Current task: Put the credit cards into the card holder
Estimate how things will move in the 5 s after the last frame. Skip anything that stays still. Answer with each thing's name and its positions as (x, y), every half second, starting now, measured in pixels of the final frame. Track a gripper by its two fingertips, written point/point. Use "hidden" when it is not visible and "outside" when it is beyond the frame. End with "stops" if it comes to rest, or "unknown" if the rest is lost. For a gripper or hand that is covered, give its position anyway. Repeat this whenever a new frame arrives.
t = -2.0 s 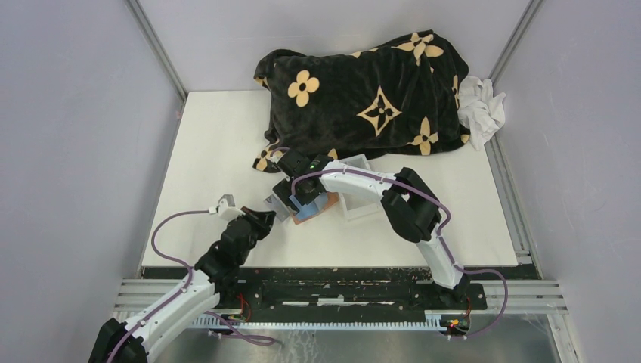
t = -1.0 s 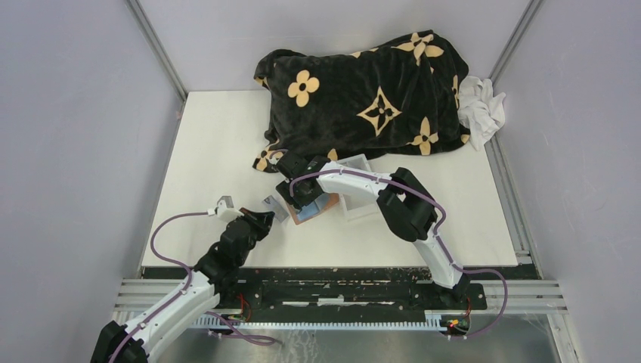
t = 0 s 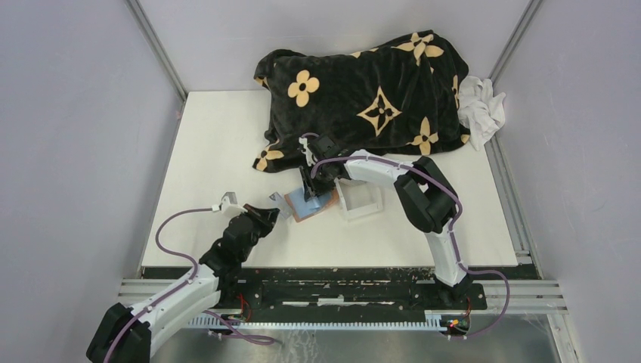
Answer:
brown card holder with blue sleeves: (311, 202) (300, 209) (295, 208) (294, 209) (294, 209) (294, 210) (294, 210) (297, 210) (300, 208) (307, 205) (308, 205)
robot's right gripper: (305, 200)/(313, 197) (293, 203)/(298, 202) (288, 201)/(293, 202) (288, 202)/(293, 202) (289, 204)/(294, 204) (289, 203)/(294, 204) (290, 203)/(294, 203) (290, 206)/(296, 207) (284, 201)/(303, 201) (290, 202)/(312, 197) (296, 204)/(318, 196)

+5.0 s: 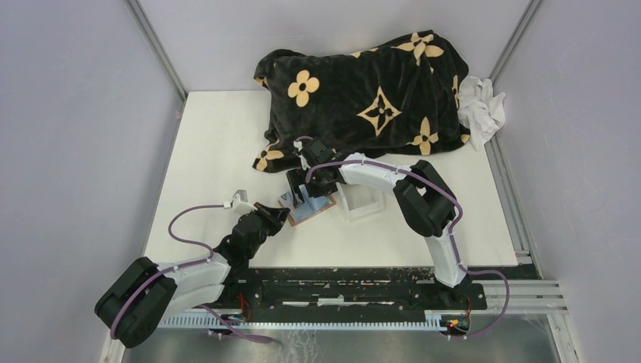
silver credit card: (289, 205) (290, 204) (293, 203) (302, 197) (311, 192) (316, 191) (320, 191) (322, 191) (320, 193) stops
brown card holder with blue sleeves: (309, 205) (309, 205) (310, 203) (315, 200) (320, 198) stops
clear plastic tray: (360, 188) (363, 187) (372, 182) (378, 178) (383, 175) stops
robot's left gripper: (288, 208)/(288, 208) (291, 208)/(291, 208) (294, 206)/(294, 206) (300, 202)/(300, 202) (308, 196)/(308, 196) (312, 197)/(312, 197) (319, 193)/(319, 193) (320, 194)/(320, 194) (319, 197)/(319, 197) stops
robot's right gripper: (296, 204)/(319, 197) (300, 202)/(322, 194) (311, 193)/(334, 186) (323, 186)/(346, 180) (324, 184)/(347, 178) (323, 180)/(347, 175) (325, 179)/(349, 174) (324, 177)/(346, 173) (324, 169)/(346, 162) (318, 144)/(341, 136) (324, 159)/(324, 159)

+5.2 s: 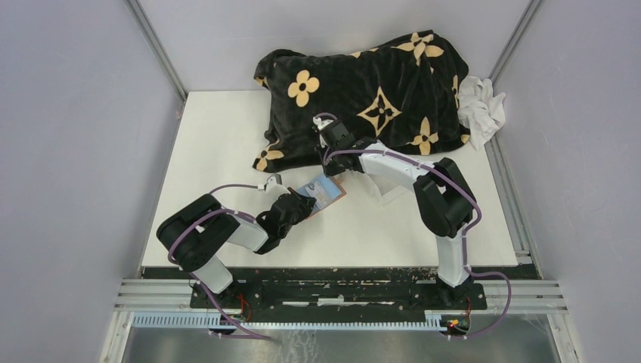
robot's right gripper: (326, 171)/(326, 171) (331, 185)/(331, 185) stops

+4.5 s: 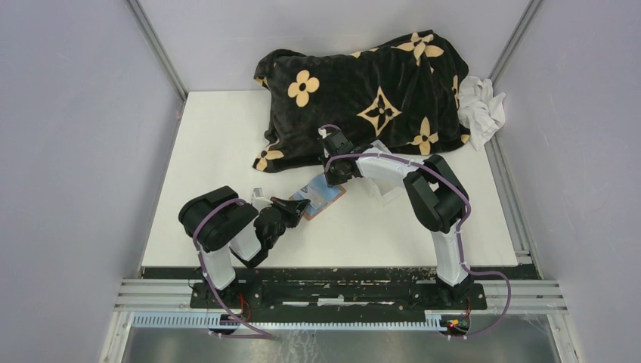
silver credit card: (312, 196) (314, 195) (314, 195) (314, 195) (315, 194) (318, 192) (321, 190) (324, 189) (325, 189) (326, 192) (327, 196)
robot's left gripper: (309, 199)/(309, 199) (310, 198)/(310, 198) (310, 198)/(310, 198) (311, 198)/(311, 198) (312, 196)/(312, 196) (315, 195)/(315, 195) (318, 194)/(318, 194) (321, 191)/(321, 191) (321, 191)/(321, 191) (319, 195)/(321, 193) (314, 198)/(317, 195)
robot's right gripper: (330, 184)/(330, 184) (330, 184)/(330, 184) (330, 184)/(330, 184) (329, 184)/(329, 184) (329, 184)/(329, 184) (329, 185)/(329, 185) (329, 185)/(329, 185) (330, 183)/(331, 182) (330, 189)/(338, 187) (324, 192)/(336, 187) (322, 198)/(337, 191)

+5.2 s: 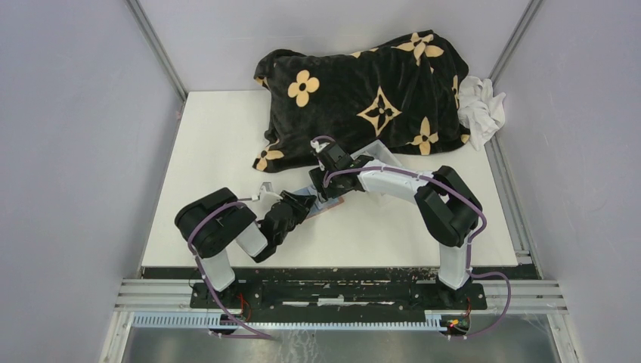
robot's left gripper: (313, 199)/(315, 196) (308, 202)/(310, 199) (307, 202)/(307, 202) (306, 203)/(306, 203) (307, 203)/(307, 203) (308, 202)/(308, 202) (308, 202)/(308, 202) (303, 199)/(303, 199) (294, 181)/(297, 179) (281, 181)/(292, 174) (283, 181)/(289, 177)
robot's right gripper: (320, 199)/(335, 192) (310, 193)/(325, 186) (309, 198)/(324, 190) (312, 199)/(327, 192) (314, 198)/(325, 192) (318, 195)/(325, 191) (320, 194)/(325, 192) (317, 194)/(331, 187) (316, 166)/(328, 159) (340, 136)/(366, 132) (358, 147)/(380, 143)

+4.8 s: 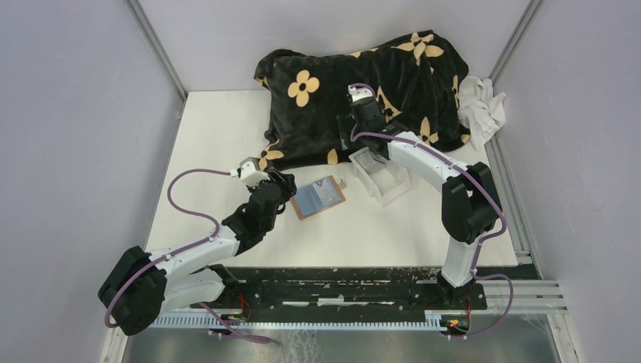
pale credit card with gold marking: (371, 161) (371, 161) (371, 161) (370, 162) (369, 163) (367, 164) (366, 164) (366, 162) (366, 177) (361, 214) (359, 237)
robot's left gripper: (281, 181)/(291, 175) (282, 183)/(289, 180) (282, 185)/(288, 181) (283, 186)/(289, 183) (284, 186)/(291, 182) (284, 186)/(291, 182) (285, 185)/(292, 181) (287, 182)/(297, 177) (305, 177)/(318, 175) (323, 191)/(335, 198) (336, 218)/(342, 230)
robot's right gripper: (347, 140)/(370, 134) (363, 154)/(383, 150) (365, 155)/(378, 154) (366, 155)/(372, 156) (364, 156)/(370, 156) (364, 157)/(367, 157) (371, 161)/(372, 161) (377, 156)/(377, 156) (375, 162)/(375, 162) (368, 211)/(368, 211) (368, 231)/(368, 231)

